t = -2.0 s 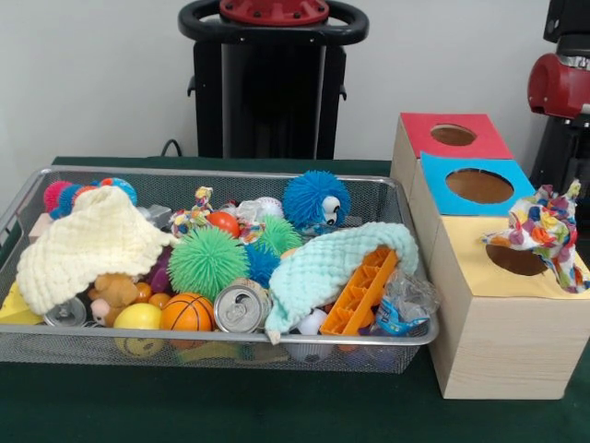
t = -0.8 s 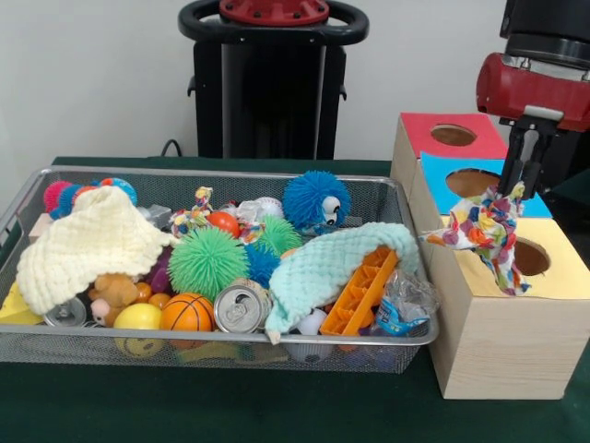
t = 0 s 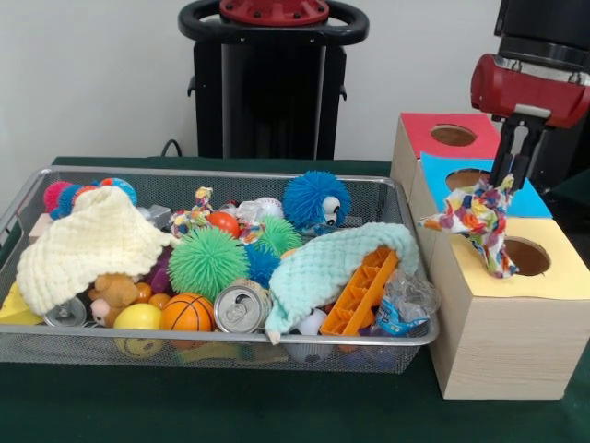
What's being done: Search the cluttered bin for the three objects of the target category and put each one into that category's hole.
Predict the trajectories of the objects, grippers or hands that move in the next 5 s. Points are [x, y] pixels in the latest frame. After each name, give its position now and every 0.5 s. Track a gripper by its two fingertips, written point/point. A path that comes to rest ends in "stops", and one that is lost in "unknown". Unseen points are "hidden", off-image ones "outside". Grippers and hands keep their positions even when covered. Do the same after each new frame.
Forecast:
crumpled multicolored paper: [478, 220] [480, 218] [484, 216] [486, 216] [486, 216] [484, 217] [468, 226] [461, 229] [464, 223] [481, 216] [495, 214]
gripper: [501, 183]/[501, 183] [501, 182]/[501, 182] [505, 181]/[505, 181] [508, 181]/[508, 181] [508, 181]/[508, 181] [503, 182]/[503, 182] [486, 190]/[486, 190] [475, 195]/[475, 195] [481, 192]/[481, 192] [505, 188]/[505, 188] [518, 193]/[518, 193]

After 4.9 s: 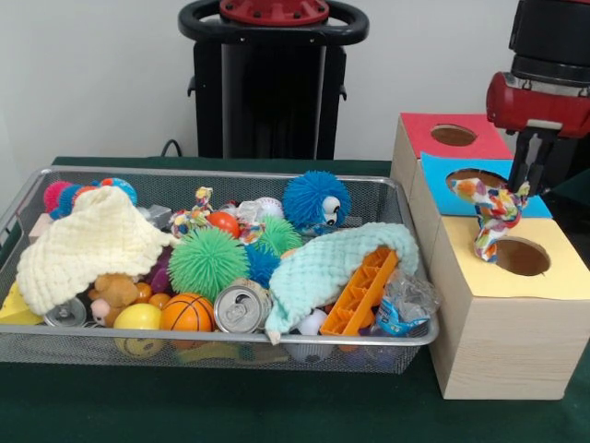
crumpled multicolored paper: [494, 213] [498, 216] [501, 220] [505, 223] [505, 223] [505, 223] [510, 223] [515, 221] [518, 220] stops
gripper: [517, 190]/[517, 190] [519, 199]/[519, 199] [526, 205]/[526, 205] [529, 208]/[529, 208] [529, 208]/[529, 208] [529, 208]/[529, 208] [534, 205]/[534, 205] [539, 196]/[539, 196] [538, 193]/[538, 193] [542, 192]/[542, 192] [543, 192]/[543, 192]

